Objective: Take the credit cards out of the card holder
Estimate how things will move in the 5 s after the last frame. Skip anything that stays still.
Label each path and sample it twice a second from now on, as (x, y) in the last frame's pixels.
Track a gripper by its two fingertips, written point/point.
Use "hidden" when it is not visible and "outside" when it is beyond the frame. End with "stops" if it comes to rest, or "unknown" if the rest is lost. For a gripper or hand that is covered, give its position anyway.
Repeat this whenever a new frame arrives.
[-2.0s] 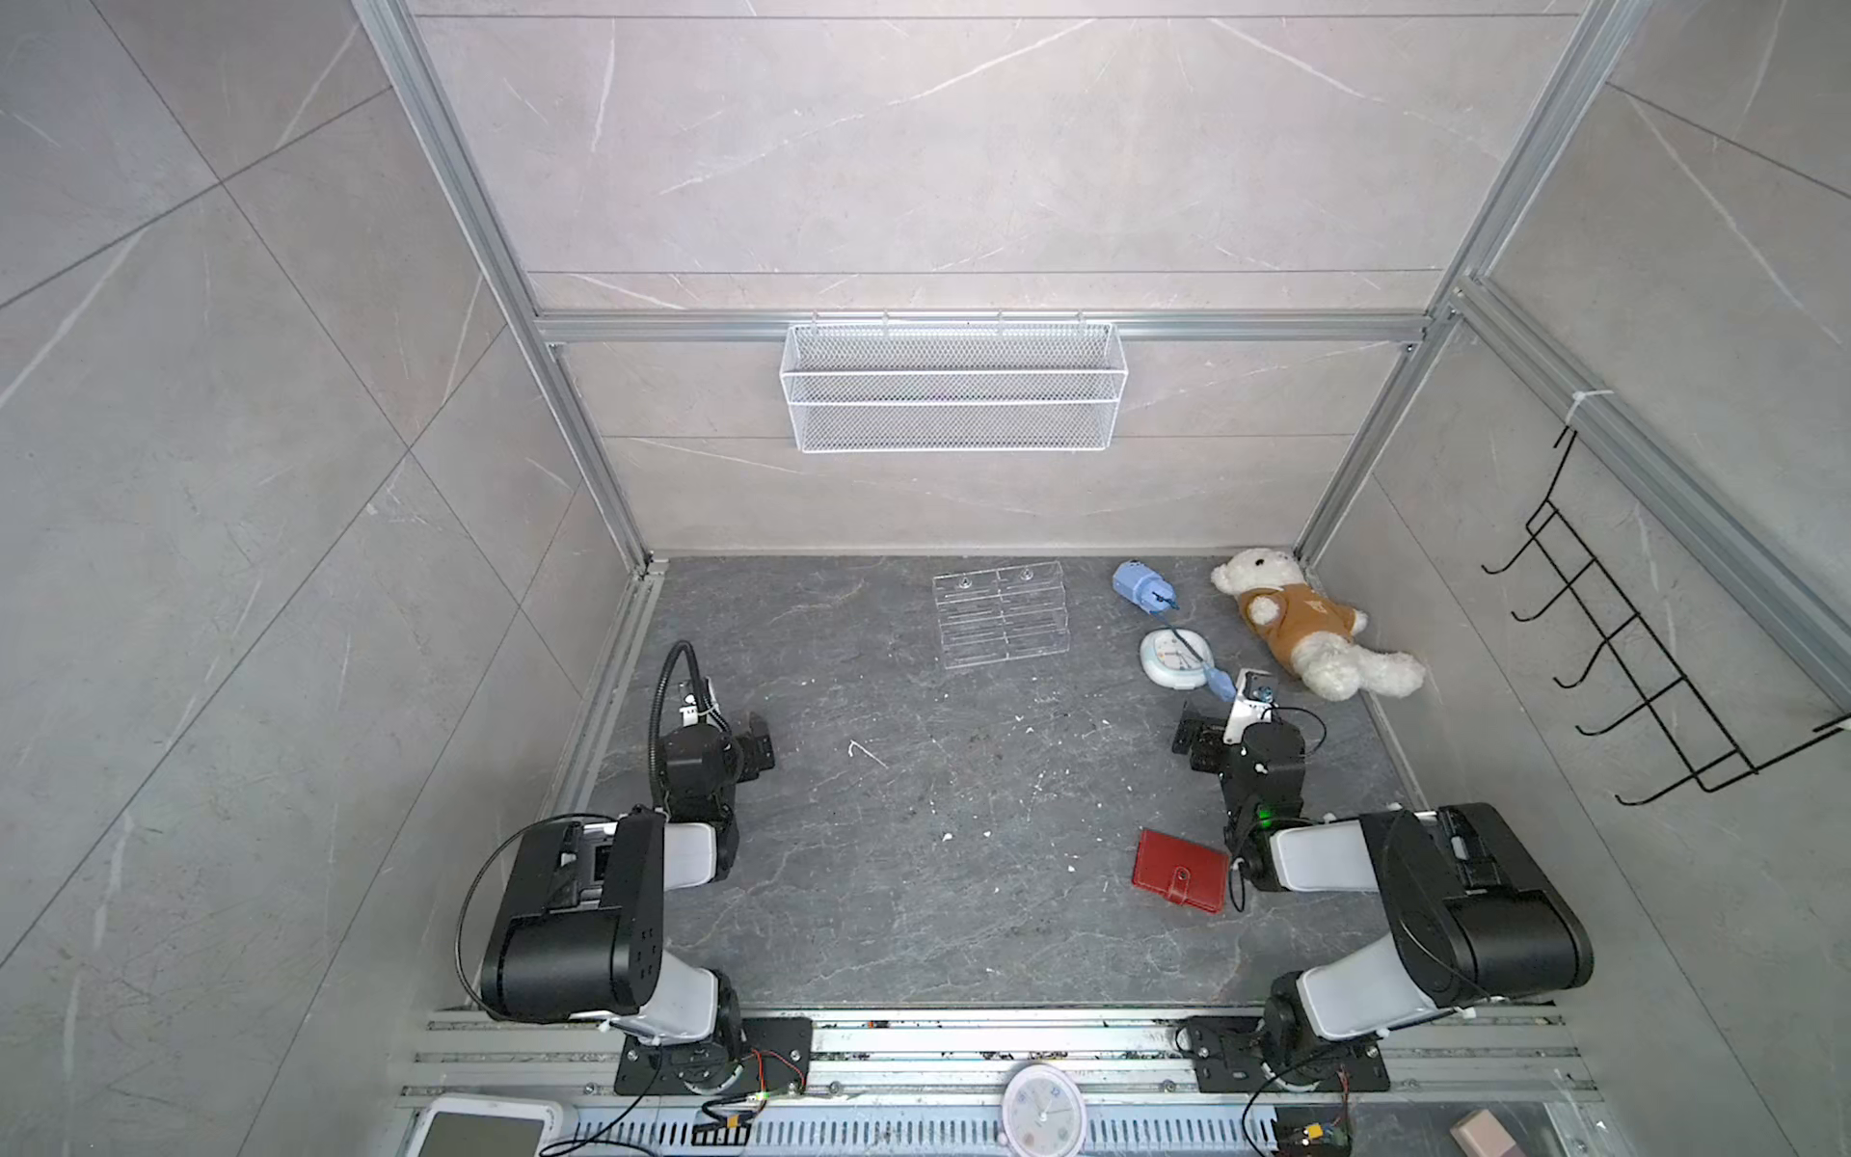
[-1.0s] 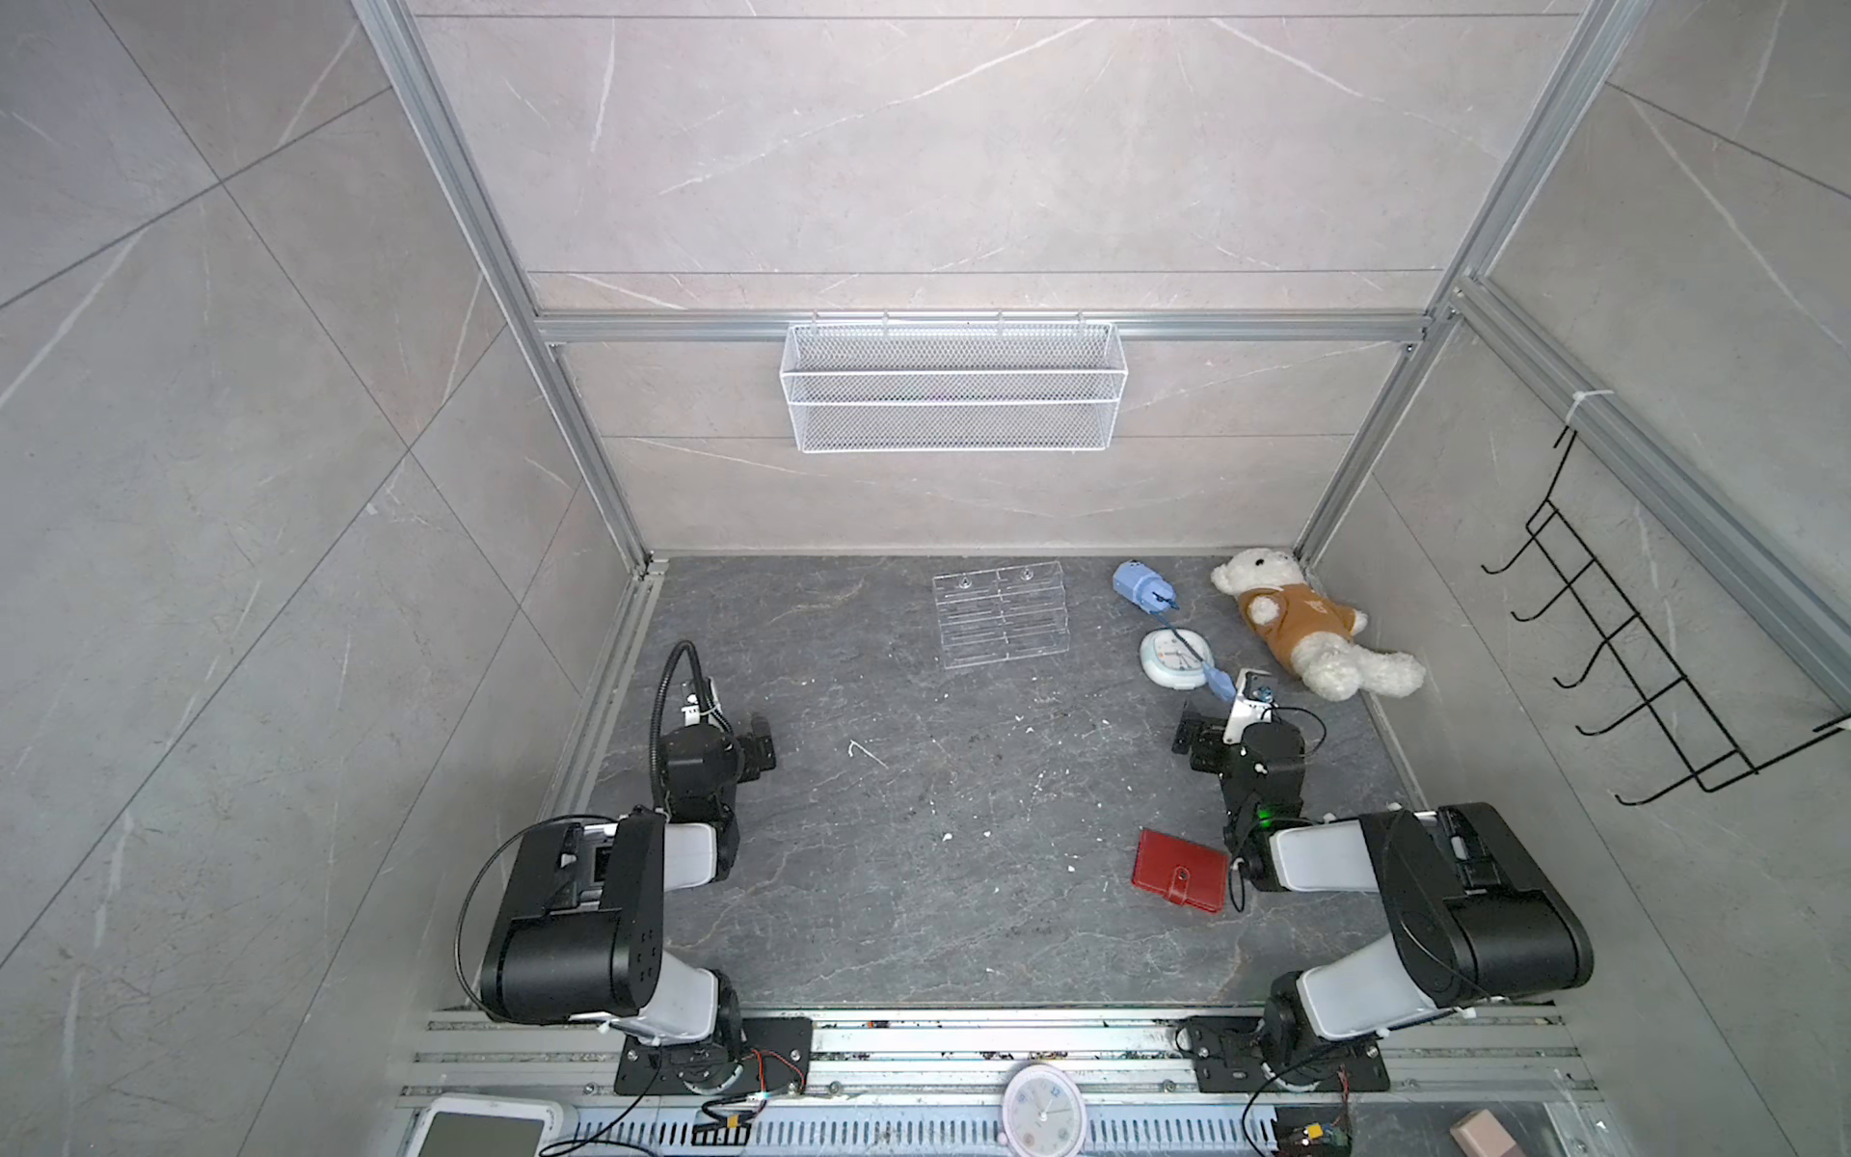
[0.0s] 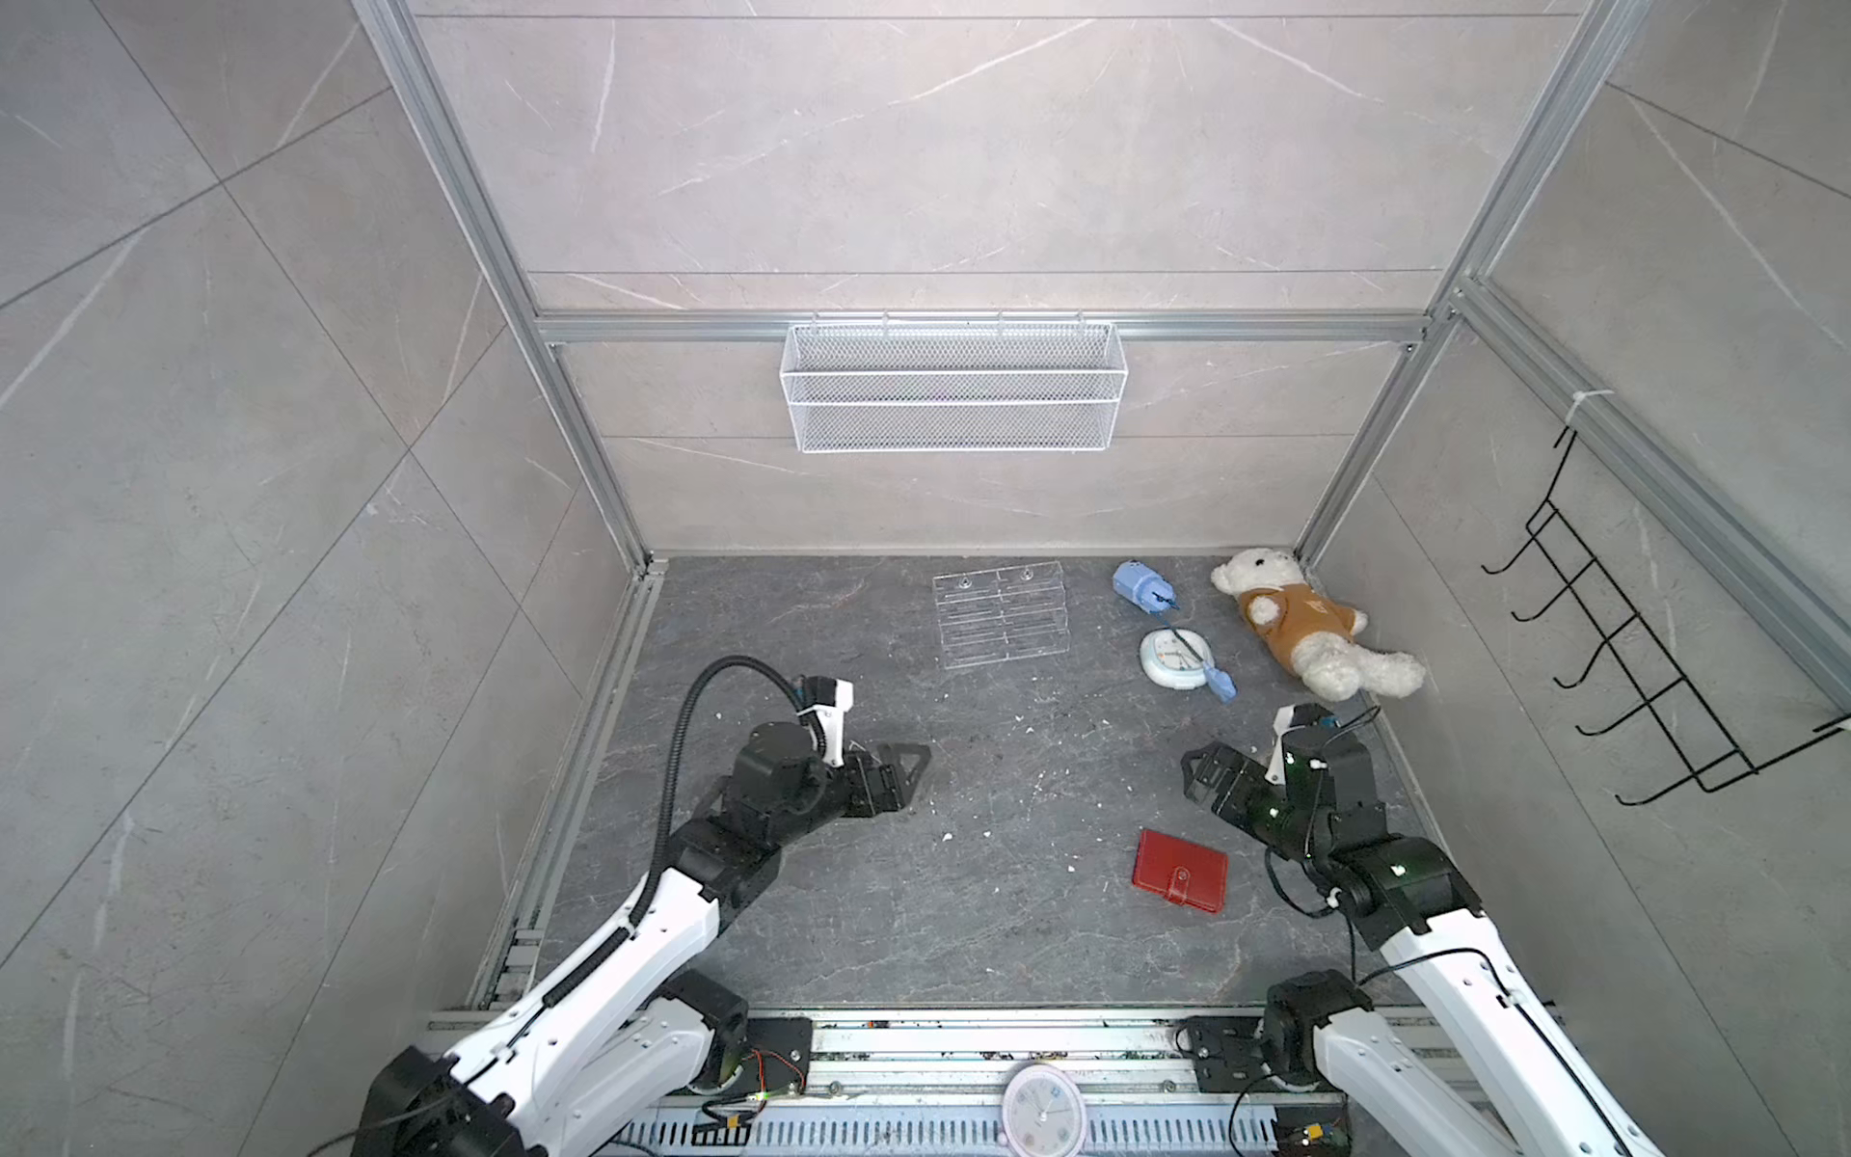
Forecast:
red card holder: (1180, 871) (1180, 871) (1175, 867) (1150, 852) (1129, 847) (1108, 841) (1097, 837) (1094, 834) (1087, 838) stops
robot's left gripper: (870, 756)/(924, 751) (984, 823)/(1033, 821) (1048, 835)/(1091, 830) (1060, 840)/(1099, 832) (1050, 845)/(1087, 835) (1050, 844)/(1085, 834) (1059, 844)/(1076, 837) (1059, 845)/(1067, 842) (1094, 909)/(1105, 907) (1078, 895)/(1106, 894) (1035, 855)/(1066, 848)
robot's right gripper: (1185, 758)/(1249, 795) (1210, 831)/(1269, 877) (1203, 862)/(1234, 891) (1166, 848)/(1178, 859) (1119, 832)/(1149, 850) (1123, 846)/(1156, 865) (1120, 839)/(1138, 850) (1120, 836)/(1135, 843) (1079, 792)/(1102, 796) (1097, 770)/(1140, 780) (1118, 855)/(1137, 865)

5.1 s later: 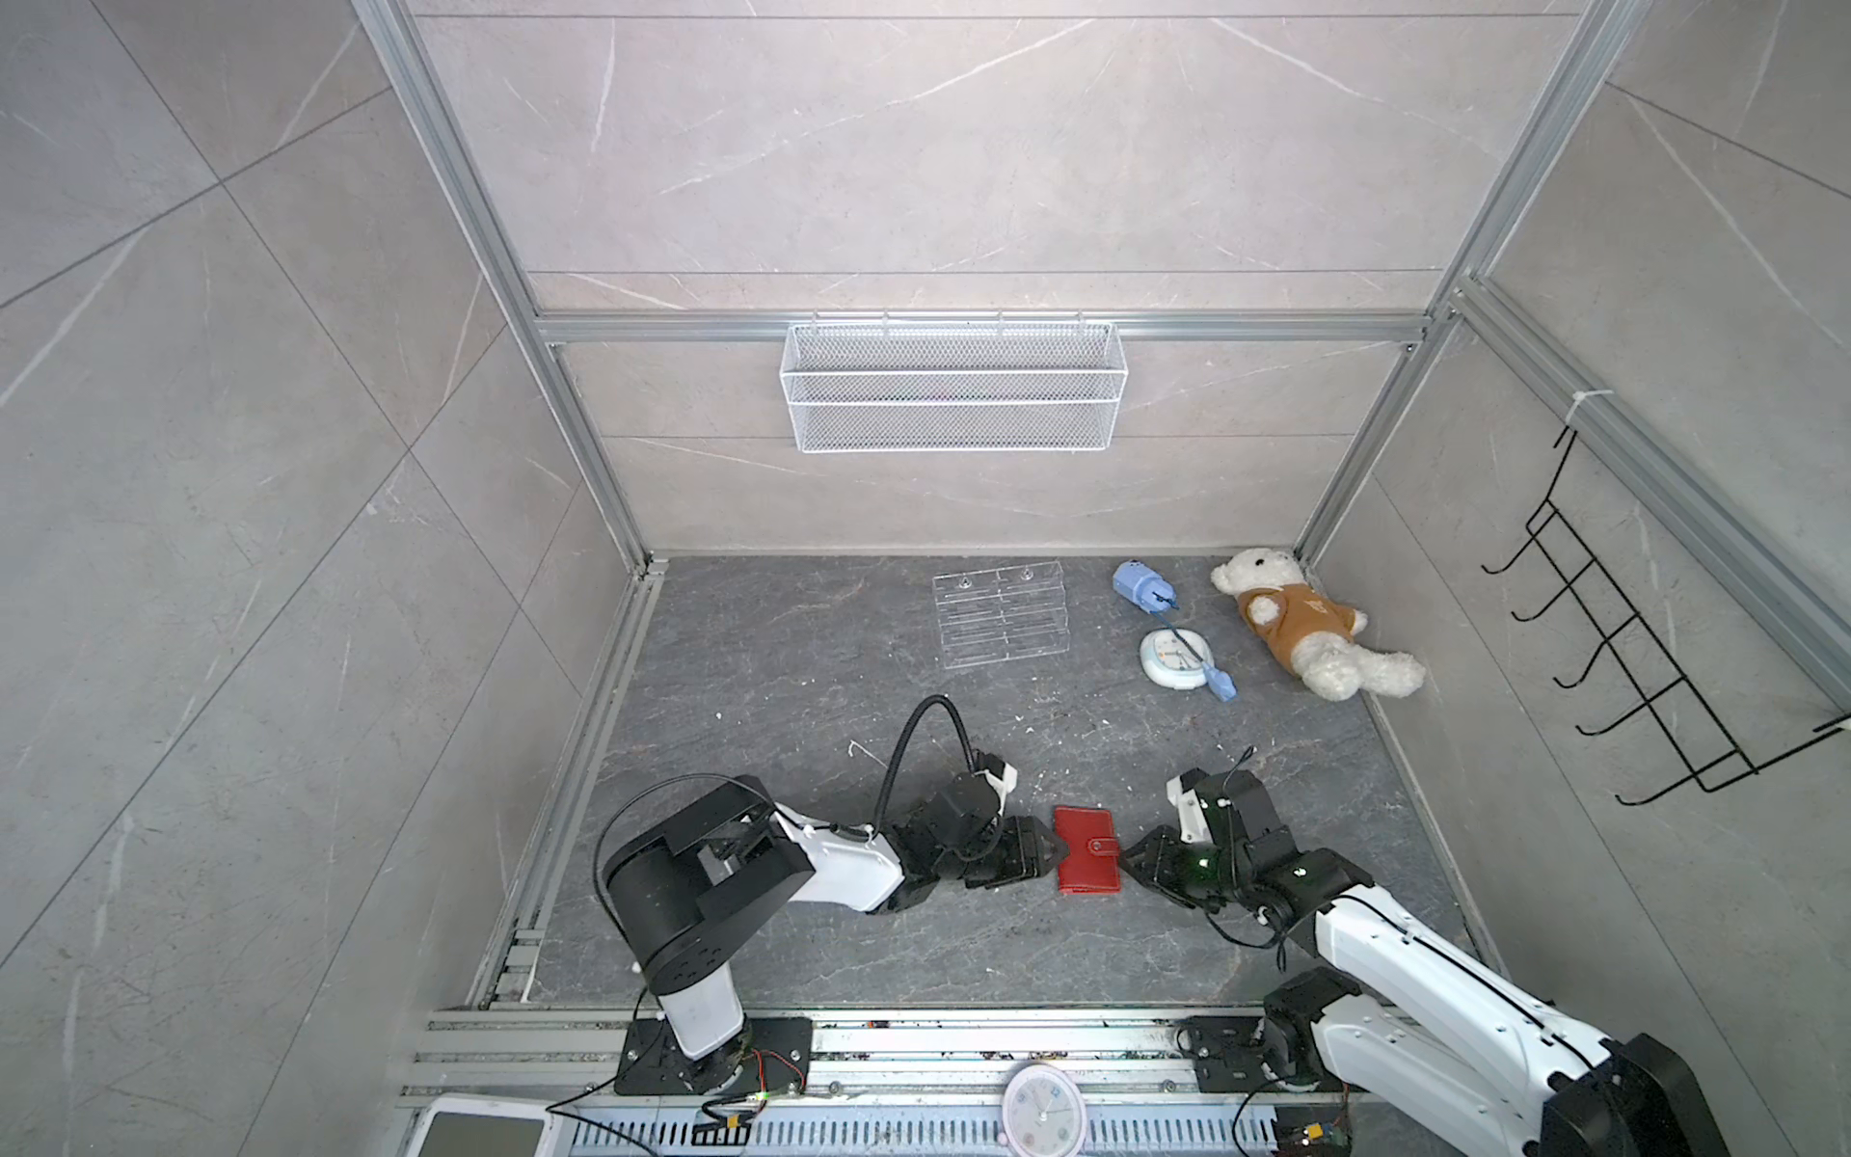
red card holder: (1085, 848) (1079, 842) (1059, 833) (1044, 845) stops
robot's left gripper: (1038, 859)/(1068, 852) (1053, 863)/(1074, 855) (1047, 860)/(1052, 858) (1032, 869)/(1037, 867) stops
robot's right gripper: (1119, 861)/(1134, 869) (1102, 869)/(1112, 874) (1078, 857)/(1088, 862) (1047, 828)/(1084, 832) (1040, 840)/(1079, 839) (1036, 842)/(1071, 841) (1041, 840)/(1066, 838) (1048, 837)/(1063, 835) (1052, 834)/(1055, 834) (1060, 835)/(1062, 835) (1093, 834)/(1096, 834)

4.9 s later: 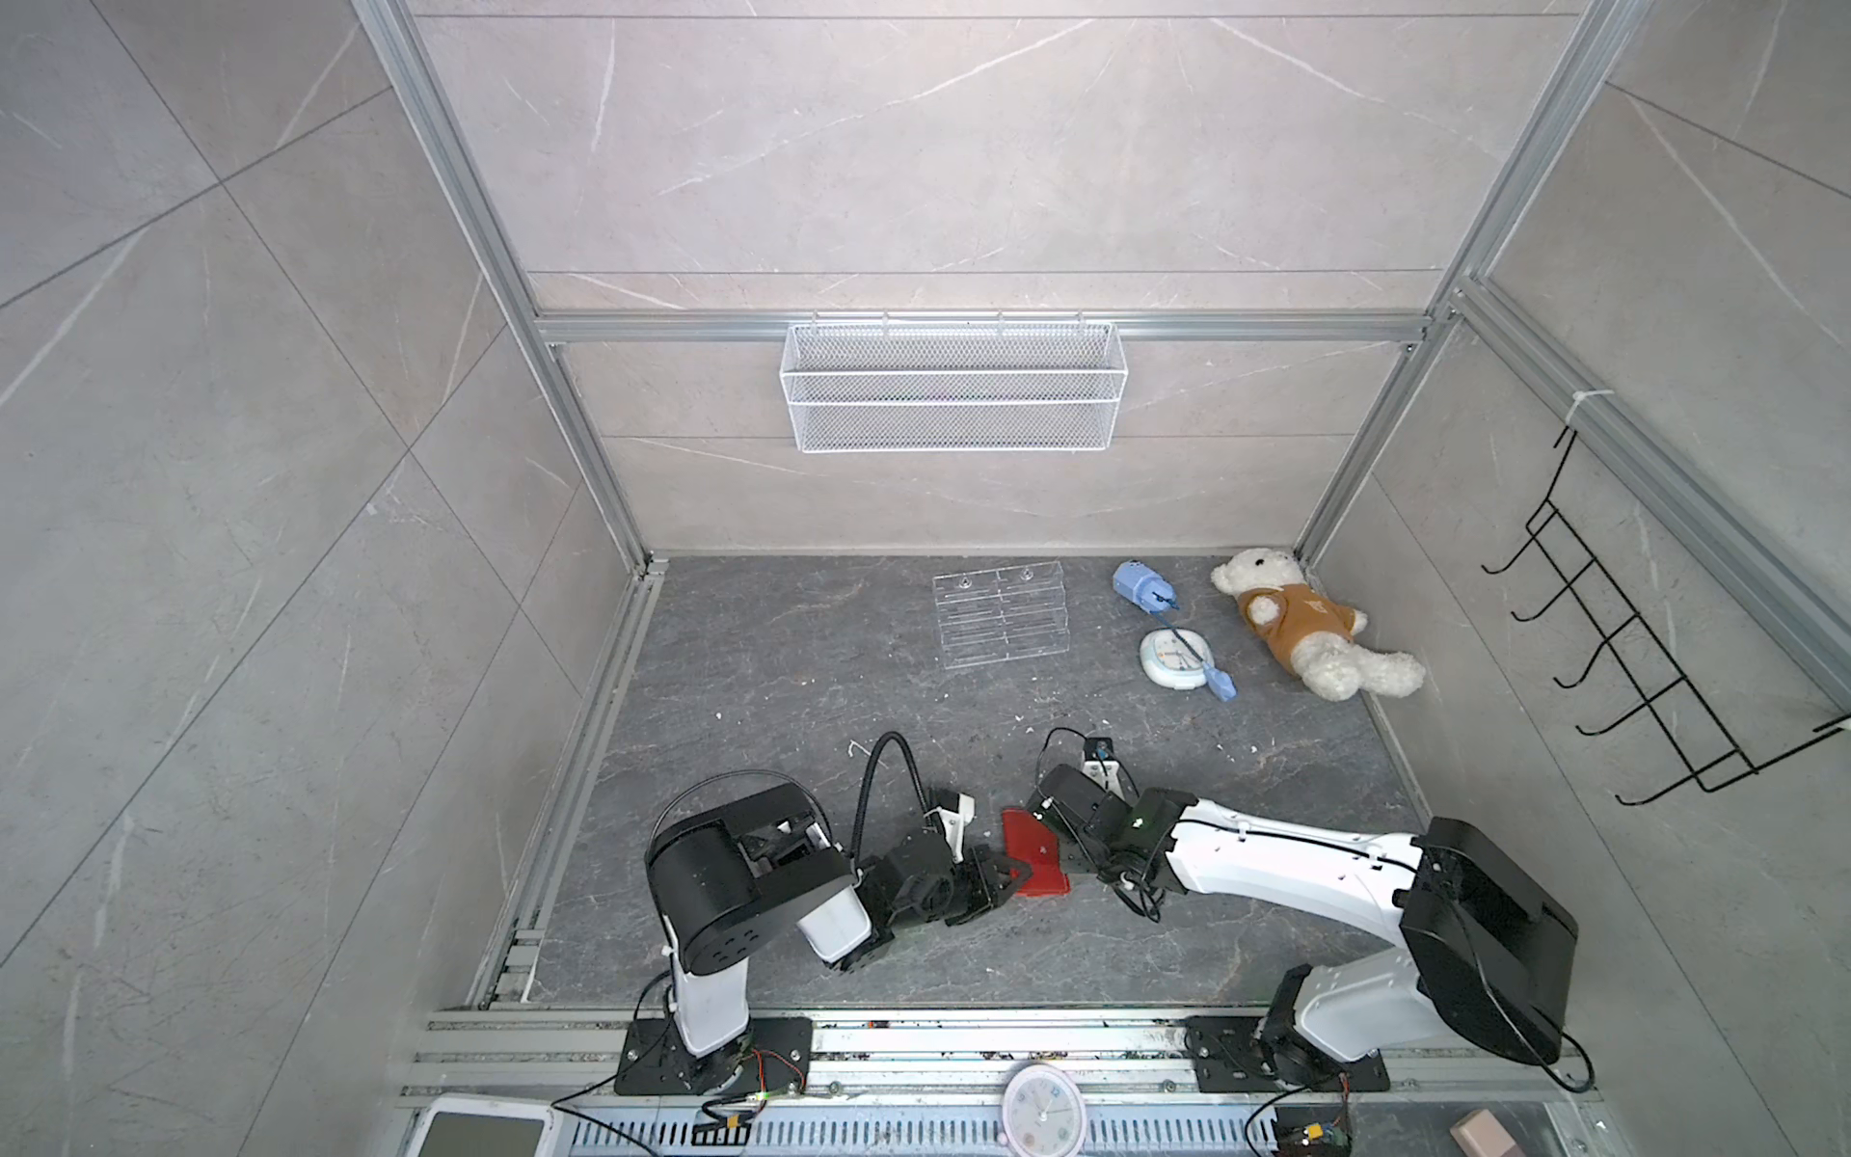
red card holder: (1035, 850) (1041, 852) (1045, 853) (1046, 853) (1047, 853) (1048, 853) (1051, 848) (1054, 837) (1057, 830) stops
robot's left gripper: (1022, 874)/(1026, 872) (996, 878)/(1022, 867) (984, 847)/(1019, 851) (1020, 884)/(1054, 907) (1030, 884)/(1062, 918) (1027, 861)/(1057, 896) (1015, 861)/(1047, 905) (1008, 840)/(1040, 881) (1006, 829)/(1042, 866) (986, 820)/(1026, 847) (983, 811)/(1023, 830)
robot's right gripper: (1089, 833)/(1092, 833) (1105, 842)/(1108, 842) (1109, 846)/(1128, 847) (1110, 853)/(1133, 856) (1109, 851)/(1132, 854) (1108, 848)/(1130, 852) stops

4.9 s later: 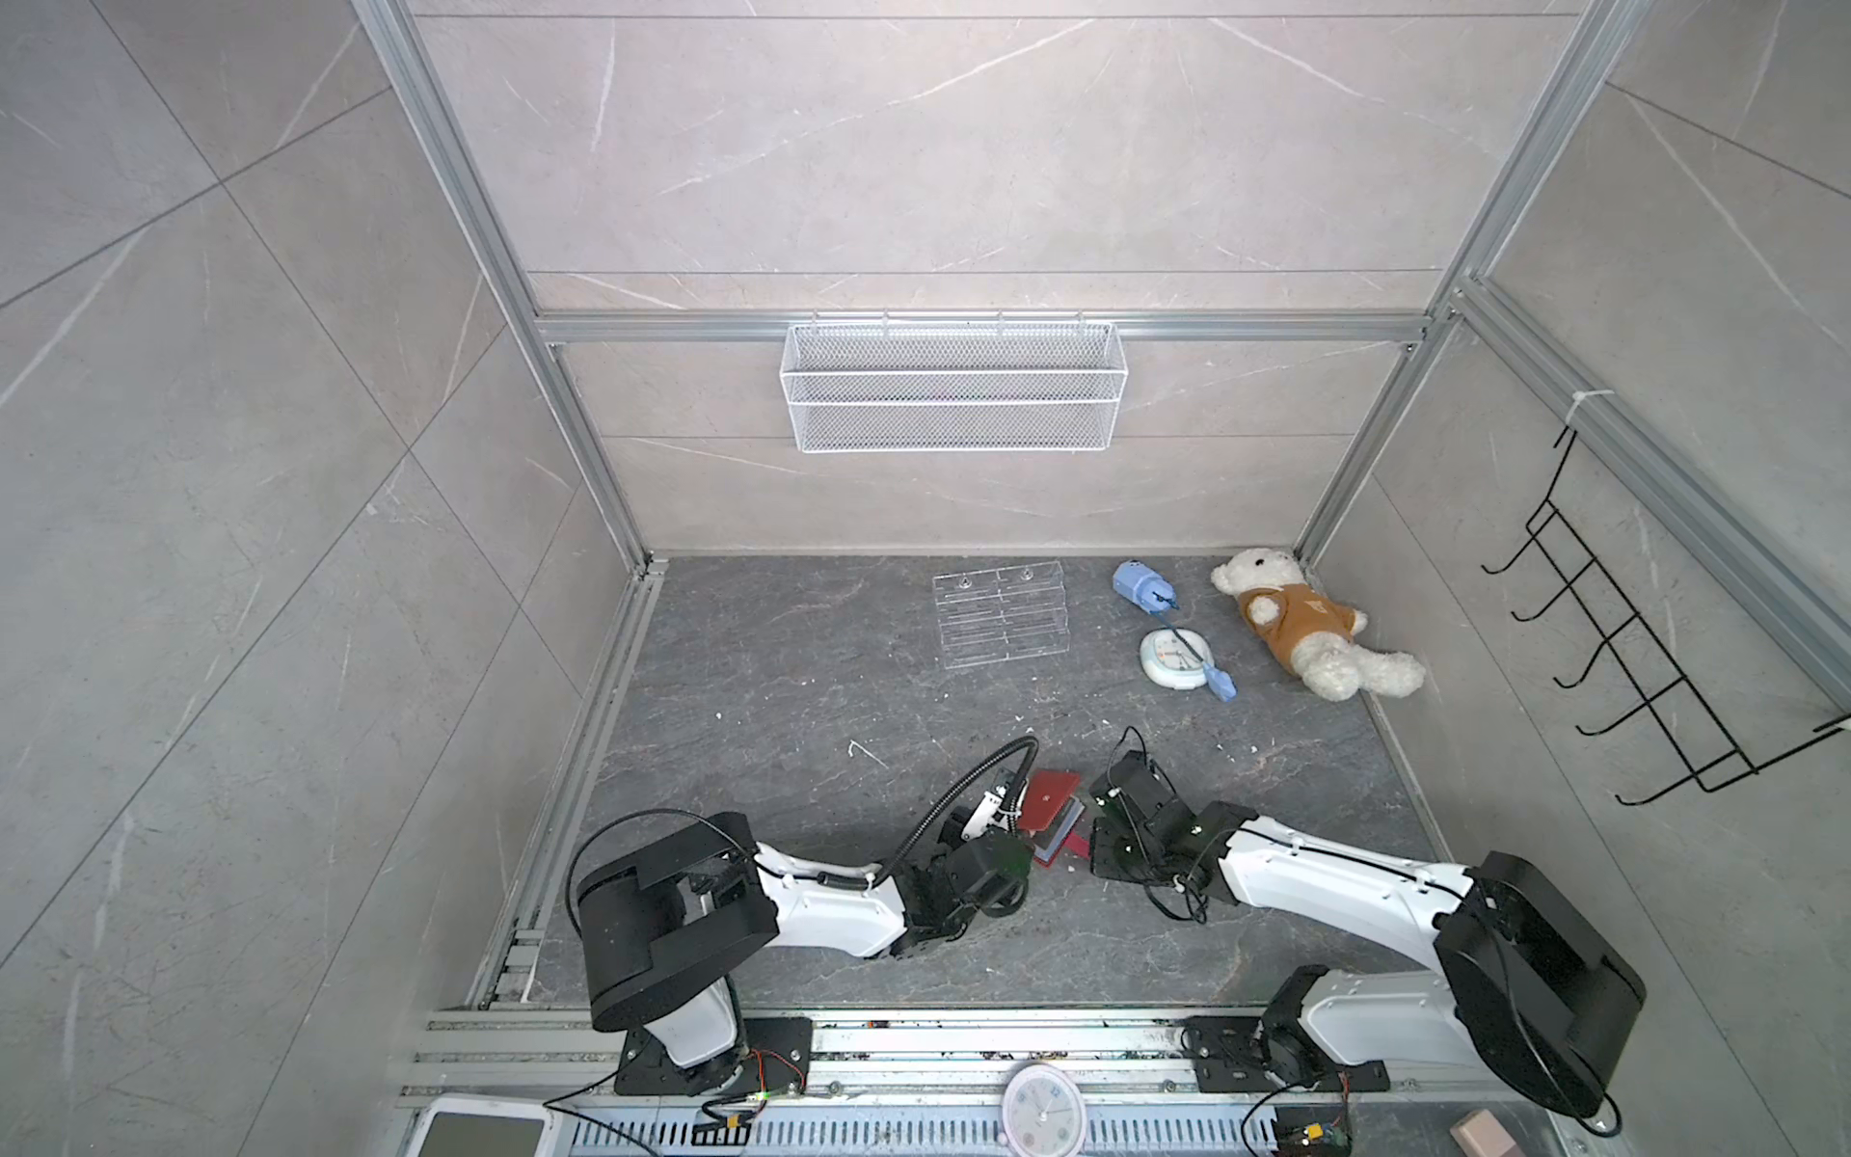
red card holder: (1059, 819) (1061, 810) (1061, 804) (1065, 804) (1061, 803) (1038, 797) (1014, 792) (989, 793) (986, 801) (978, 807) (972, 815)
robot's left gripper: (984, 813)/(1024, 833) (995, 802)/(1033, 817) (1008, 800)/(1044, 815) (1017, 804)/(1050, 819) (991, 793)/(1027, 807) (940, 782)/(975, 785) (939, 806)/(972, 804) (942, 829)/(971, 813) (948, 837)/(971, 821) (945, 831)/(969, 811) (940, 848)/(966, 827)
robot's right gripper: (1094, 849)/(1118, 853) (1090, 837)/(1119, 842) (1082, 819)/(1103, 824) (1056, 783)/(1073, 786) (1030, 766)/(1046, 769) (999, 758)/(1015, 759) (976, 786)/(991, 787) (985, 801)/(997, 803) (980, 808)/(991, 811) stops

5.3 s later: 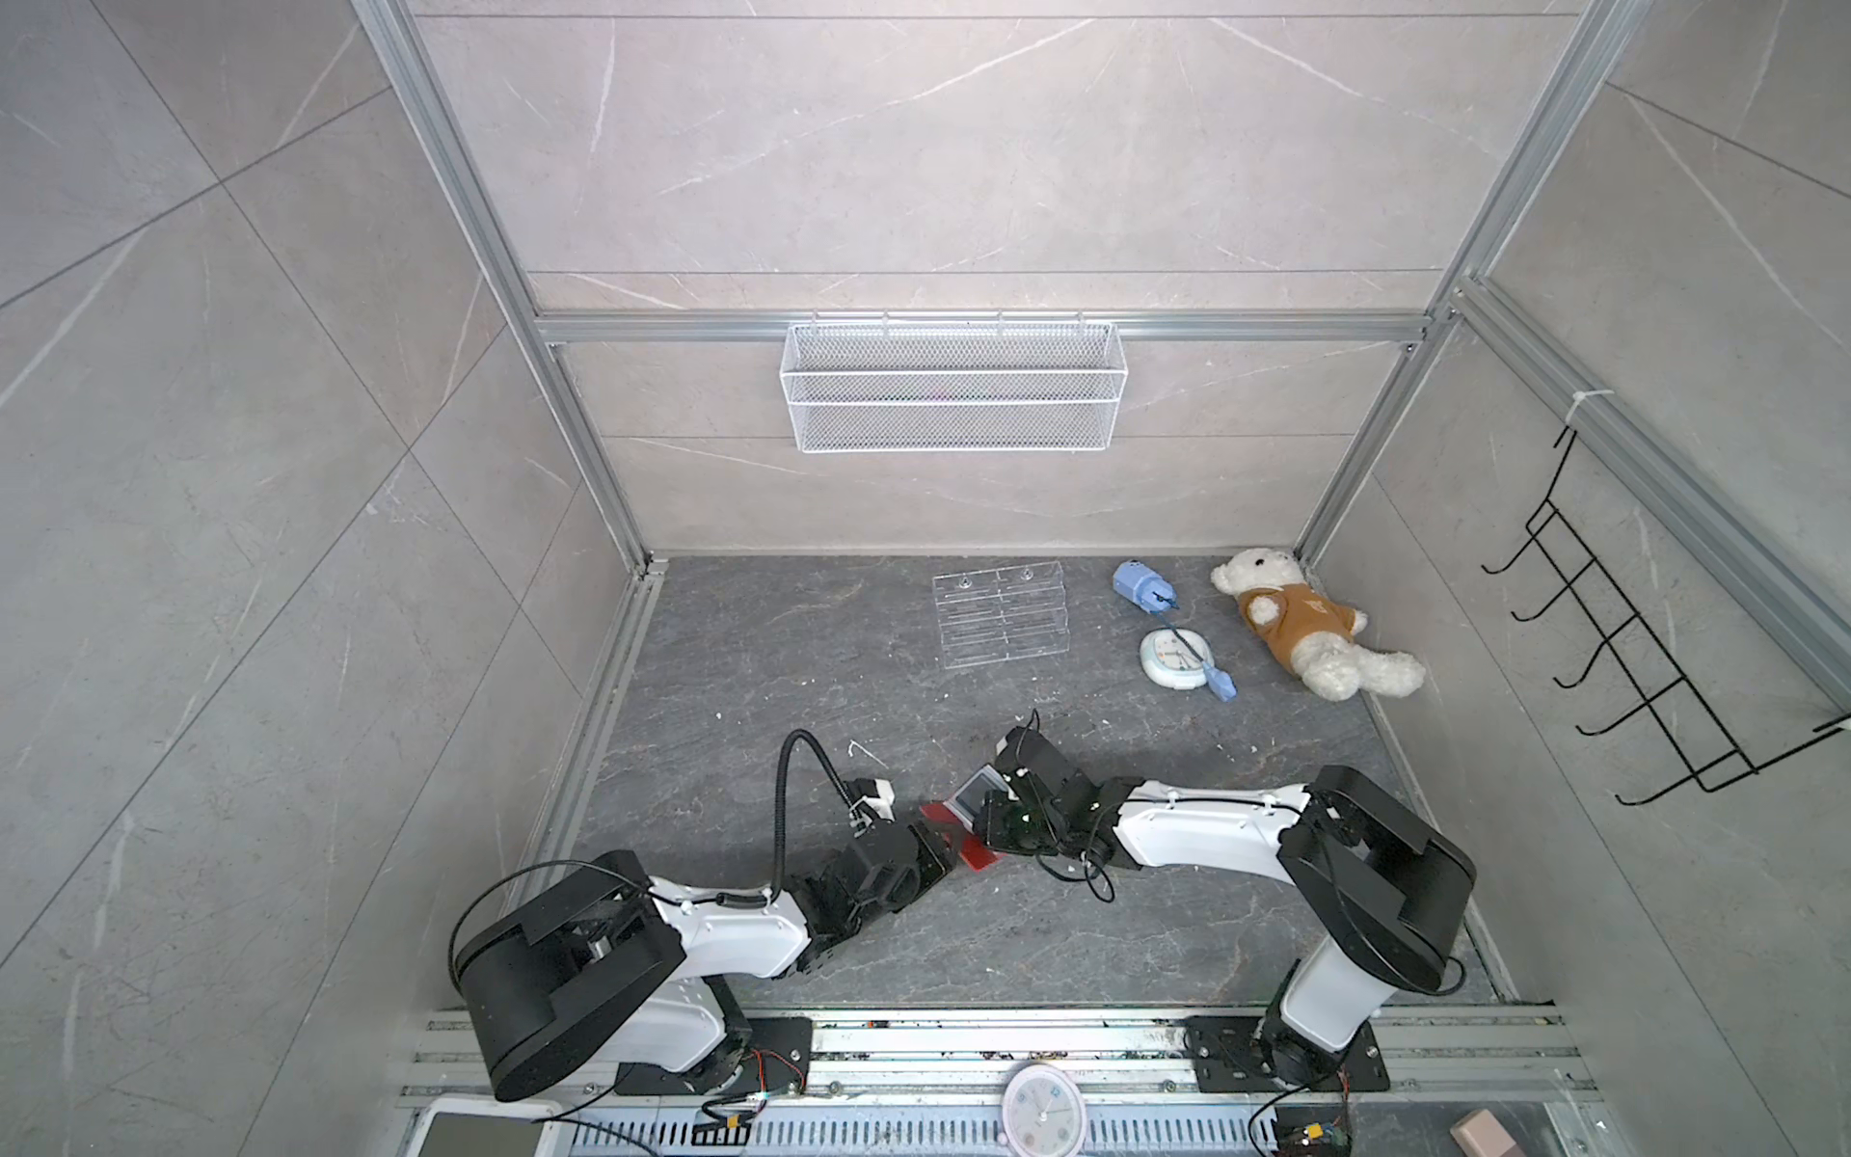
red card holder: (969, 819) (969, 838) (984, 851) (998, 859) stops
robot's left gripper: (943, 845)/(959, 831) (944, 850)/(945, 849) (947, 862)/(949, 861) (950, 865)/(952, 864) (950, 866)/(952, 866) (948, 868)/(950, 868) (950, 866)/(952, 866) (951, 867)/(954, 867) (951, 868)/(953, 867) (960, 865)/(962, 864) (940, 868)/(968, 861)
robot's right gripper: (973, 826)/(984, 828) (990, 814)/(1014, 816) (1013, 814)/(1063, 815) (1004, 834)/(1047, 841) (1005, 841)/(1046, 850) (1002, 837)/(1039, 847) (990, 847)/(1026, 856) (1004, 841)/(1044, 849) (996, 836)/(1035, 842) (964, 836)/(996, 843) (966, 839)/(999, 847)

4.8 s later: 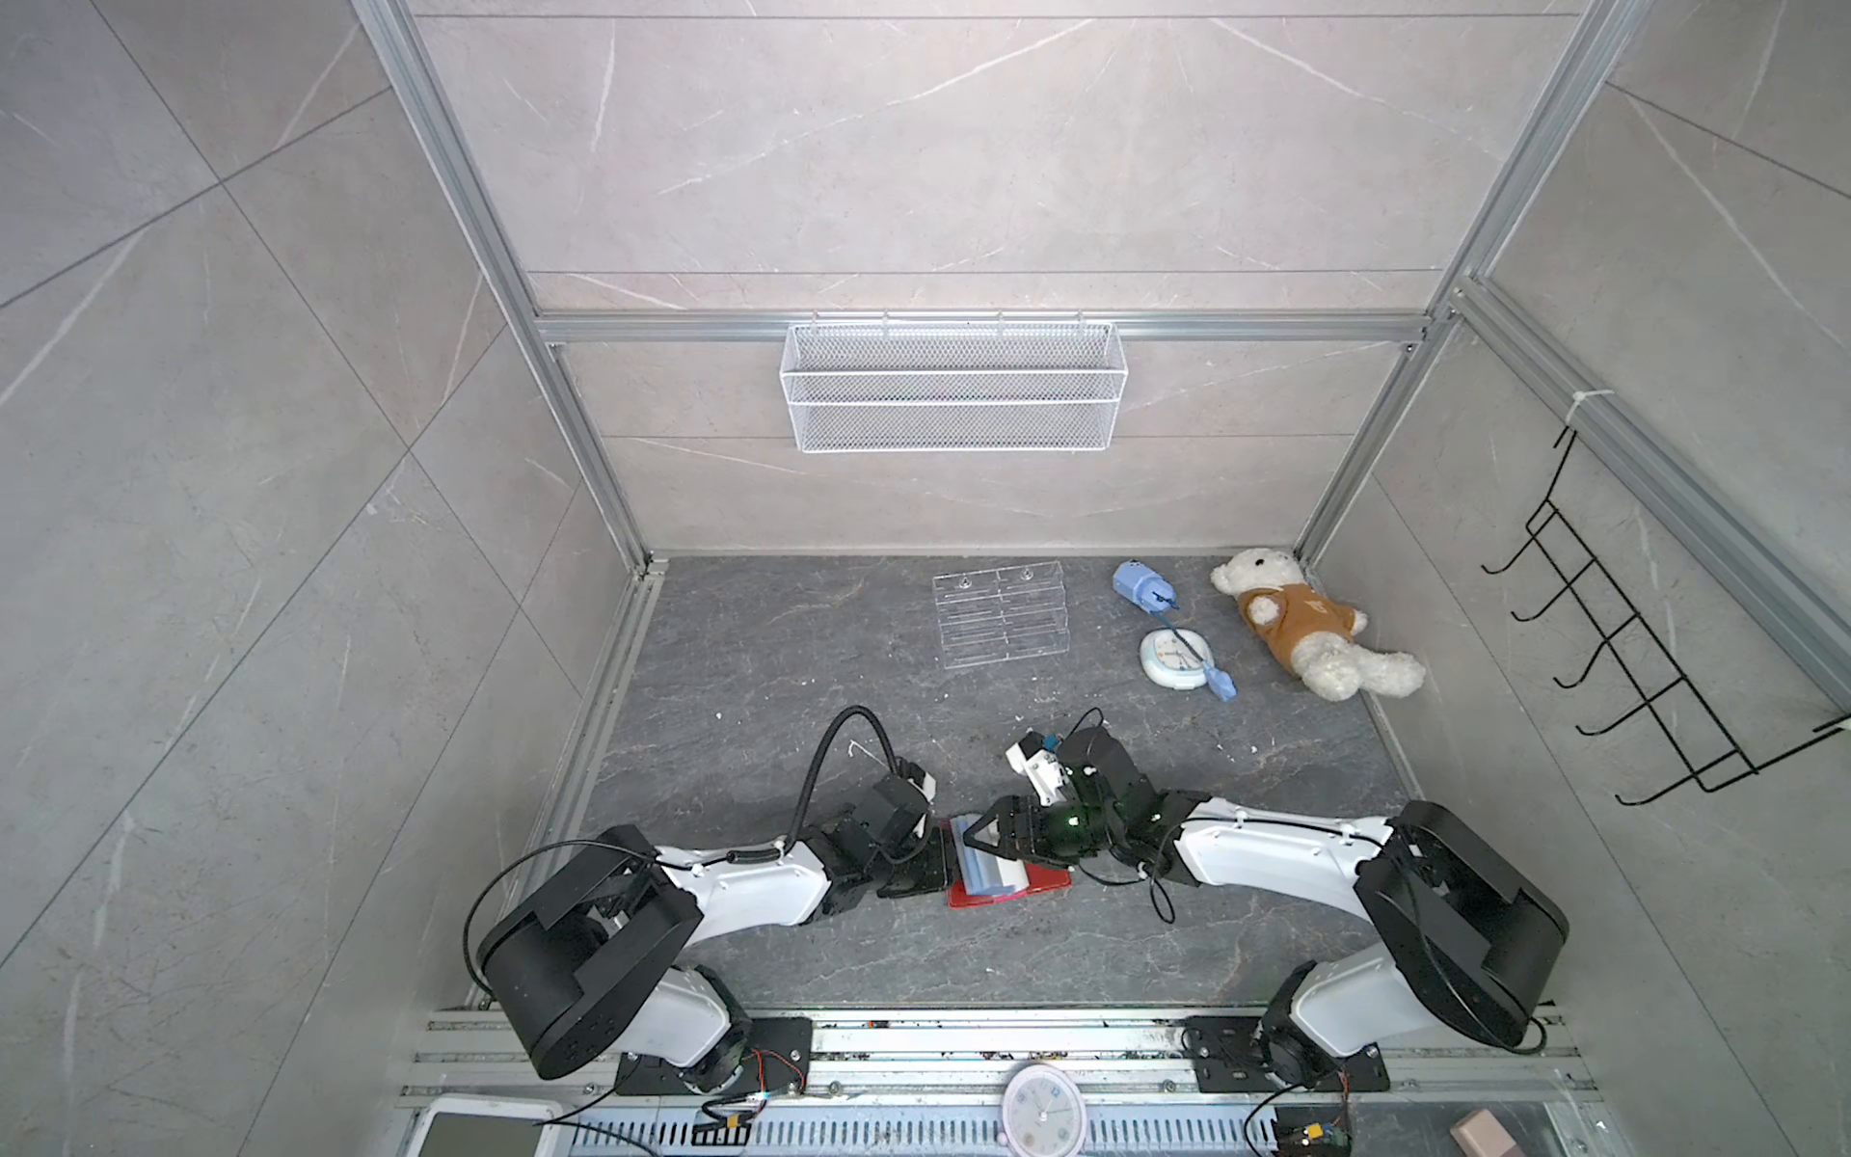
red card holder: (1004, 856) (1001, 859) (1003, 857) (1009, 856) (1017, 856) (1025, 856) (1035, 854) stops
robot's left gripper: (955, 867)/(965, 865) (918, 851)/(956, 840) (922, 872)/(953, 861) (928, 873)/(957, 862) (942, 868)/(974, 859) (962, 860)/(998, 852) (975, 858)/(1011, 852) (981, 860)/(1002, 856) stops
robot's right gripper: (964, 839)/(997, 847) (973, 842)/(1009, 851) (1011, 837)/(1055, 842) (997, 827)/(1045, 819) (971, 850)/(1035, 829) (1000, 846)/(1071, 826) (1015, 841)/(1084, 827) (1026, 848)/(1094, 837) (1026, 843)/(1093, 833) (1017, 854)/(1085, 839) (1015, 858)/(1083, 841)

